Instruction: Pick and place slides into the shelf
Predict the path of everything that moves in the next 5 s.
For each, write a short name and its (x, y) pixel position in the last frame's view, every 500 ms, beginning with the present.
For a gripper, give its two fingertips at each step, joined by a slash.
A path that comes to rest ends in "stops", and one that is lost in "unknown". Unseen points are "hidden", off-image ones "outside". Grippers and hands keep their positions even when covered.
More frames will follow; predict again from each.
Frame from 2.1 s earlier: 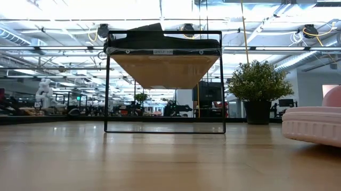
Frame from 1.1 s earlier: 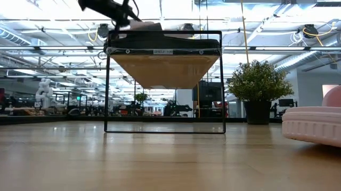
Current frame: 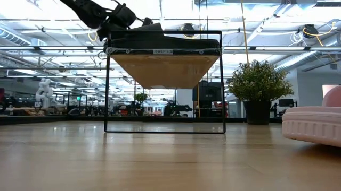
robot's left gripper: (160, 55)/(160, 55) (161, 60)/(161, 60) (158, 60)/(158, 60) (158, 61)/(158, 61) (157, 61)/(157, 61) (155, 63)/(155, 62) (153, 64)/(155, 61) (150, 61)/(155, 53) (144, 59)/(149, 52) (137, 60)/(143, 52) (128, 35)/(133, 26)

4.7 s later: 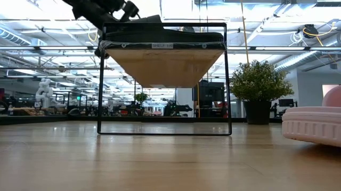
robot's left gripper: (135, 54)/(141, 46) (119, 25)/(124, 16) (112, 20)/(117, 11) (112, 16)/(116, 6) (112, 16)/(116, 6) outside outside outside outside outside outside
robot's right gripper: outside outside outside/(287, 9) outside outside outside outside outside outside outside outside

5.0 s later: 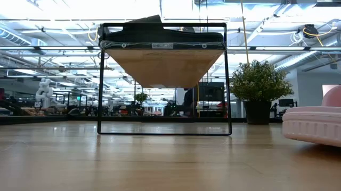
pink slide sandal: (317, 121) (317, 121) (309, 122) (305, 122) (304, 122) (304, 123) (304, 123) (303, 123) (301, 124) (298, 125) (295, 126)

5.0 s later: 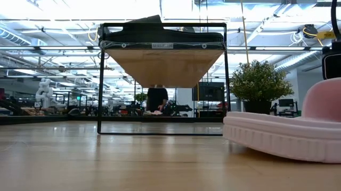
pink slide sandal: (295, 126) (292, 126) (287, 127) (293, 60) hidden hidden hidden hidden hidden hidden hidden

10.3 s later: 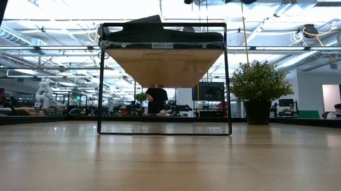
pink slide sandal: hidden (156, 0) (152, 3) (155, 6) (157, 7) (163, 7) (166, 9) (168, 8) (171, 9) (175, 12) (178, 16)
robot's left gripper: outside outside outside outside outside (159, 0)/(159, 0) (160, 0)/(160, 0) outside outside outside outside
robot's right gripper: outside outside outside outside outside outside outside outside/(177, 1) outside/(179, 0) outside (184, 2)/(184, 2)

